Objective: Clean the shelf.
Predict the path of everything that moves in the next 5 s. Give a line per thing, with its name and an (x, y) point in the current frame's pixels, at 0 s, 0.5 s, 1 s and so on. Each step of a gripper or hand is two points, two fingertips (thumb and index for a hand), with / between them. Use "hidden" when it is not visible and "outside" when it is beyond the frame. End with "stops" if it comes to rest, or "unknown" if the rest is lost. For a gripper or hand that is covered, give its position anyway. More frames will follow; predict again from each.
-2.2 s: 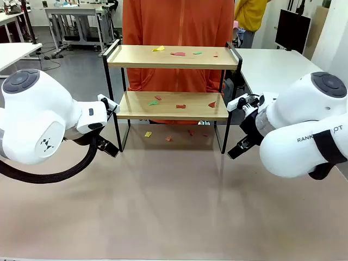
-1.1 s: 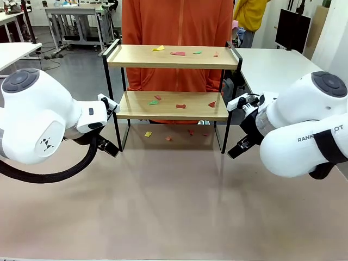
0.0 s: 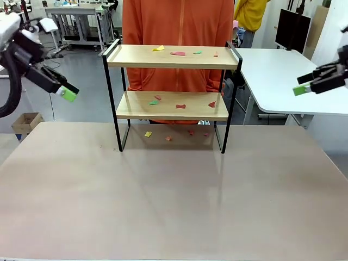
turquoise microfiber duster: hidden hidden hidden hidden hidden hidden hidden hidden (235, 78) (260, 66) (264, 61)
hand on the right: outside outside outside outside outside outside outside outside (242, 79)/(238, 90) (270, 68)/(262, 84) (275, 63)/(266, 80)
robot's left gripper: (75, 100)/(79, 93) (69, 101)/(74, 90) (65, 99)/(71, 90) (43, 89)/(51, 81) (33, 101)/(44, 88) (27, 104)/(37, 90) stops
robot's right gripper: (298, 83)/(295, 92) (302, 93)/(301, 102) (303, 91)/(302, 100) (319, 87)/(324, 96) (320, 93)/(327, 104) (316, 96)/(322, 106) stops

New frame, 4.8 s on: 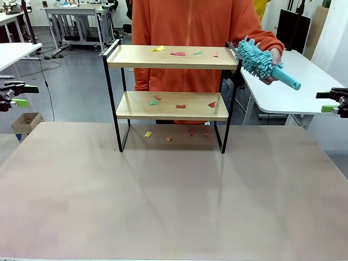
turquoise microfiber duster: (264, 63) (265, 59) (263, 58) (259, 58) (258, 57) (259, 57) (259, 57) (259, 57) (259, 56) (259, 56) (263, 56)
hand on the right: (274, 65)/(266, 82) (276, 60)/(266, 78) (274, 60)/(265, 78) (270, 60)/(260, 78) (269, 60)/(260, 77) (269, 60)/(260, 77) (270, 60)/(260, 78) (271, 60)/(261, 78) (271, 60)/(261, 78) (272, 58)/(262, 76) (275, 57)/(264, 75)
robot's right gripper: (317, 97)/(323, 108) (317, 97)/(323, 108) (322, 95)/(327, 103) (336, 75)/(327, 78) (321, 66)/(306, 68) (326, 69)/(310, 71) (301, 65)/(282, 67) (293, 71)/(272, 74) (292, 75)/(274, 77) (287, 77)/(278, 78) (288, 76)/(285, 77)

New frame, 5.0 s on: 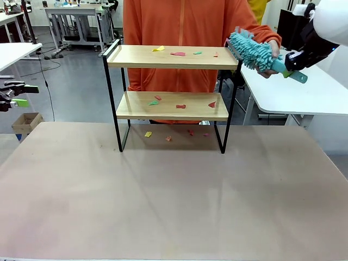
turquoise microfiber duster: (263, 56) (266, 55) (266, 57) (266, 58) (269, 61) (291, 79) (305, 107) (294, 145) (287, 152) (280, 159) (275, 165)
hand on the right: (275, 57)/(264, 75) (289, 49)/(275, 74) (258, 90)/(251, 95) outside outside outside outside outside outside outside outside
robot's right gripper: (288, 76)/(285, 77) (292, 73)/(288, 73) (291, 75)/(288, 76) (291, 76)/(288, 76) (292, 76)/(288, 76) (331, 85)/(328, 86) outside outside (338, 133)/(340, 135) (335, 133)/(338, 136) (335, 133)/(338, 136)

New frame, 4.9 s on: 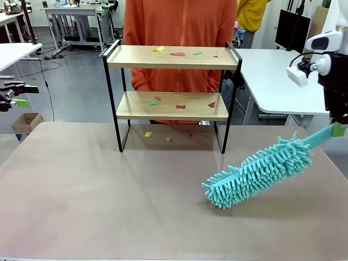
turquoise microfiber duster: (275, 165) (275, 165) (275, 165) (275, 165) (240, 144) (194, 122) (181, 117) (169, 108) (162, 98) (153, 91) (148, 89)
hand on the left: outside (189, 89)/(184, 96) (189, 90)/(184, 97) (189, 90)/(184, 97) (188, 90)/(184, 96) (182, 84)/(179, 88) outside outside outside outside outside
robot's right gripper: (335, 133)/(338, 136) (335, 133)/(338, 136) (335, 133)/(338, 136) (335, 133)/(338, 136) (304, 126)/(306, 128) (245, 118)/(244, 121) (228, 119)/(226, 121) (209, 114)/(205, 116) (192, 112)/(187, 113) (169, 100)/(165, 101) (168, 101)/(164, 102)

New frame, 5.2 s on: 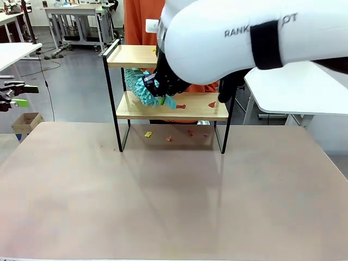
turquoise microfiber duster: (147, 89) (138, 89) (136, 90) (139, 93) (141, 96) (157, 97) (188, 98) (216, 99) (225, 100) (219, 98) (206, 107)
narrow red paper scrap: hidden (158, 98) hidden hidden hidden hidden hidden hidden (238, 150) stops
rectangular red paper scrap: (181, 107) (181, 107) (181, 107) (181, 107) (181, 107) (181, 107) hidden (234, 140) (237, 152) (239, 160) (239, 160)
triangular red paper scrap: (212, 104) (212, 104) (212, 104) (212, 104) (212, 104) (212, 104) hidden (220, 142) stops
robot's right gripper: (166, 102)/(162, 103) (149, 104)/(145, 104) (138, 107)/(134, 107) (136, 120)/(133, 120) (137, 119)/(133, 119) (160, 119)/(156, 119) (191, 123)/(187, 122) (227, 124)/(223, 124) (233, 125)/(228, 125) (229, 120)/(224, 120) (215, 114)/(211, 115)

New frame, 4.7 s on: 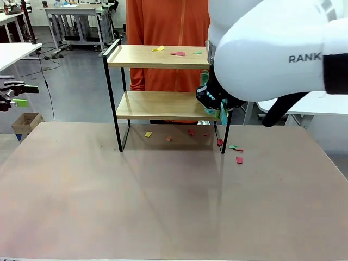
turquoise microfiber duster: (215, 97) (199, 114) (190, 138) (230, 182) (262, 198) (269, 199) (268, 199) (268, 199) (266, 199) (264, 198) (238, 174)
robot's right gripper: (222, 116)/(218, 116) (217, 115)/(213, 116) (236, 143)/(233, 145) (289, 182)/(289, 186) (338, 186)/(338, 190) (337, 187)/(337, 191) (337, 187)/(337, 191) (337, 187)/(337, 191) (337, 187)/(337, 191) (337, 187)/(337, 191) (314, 166)/(314, 170)

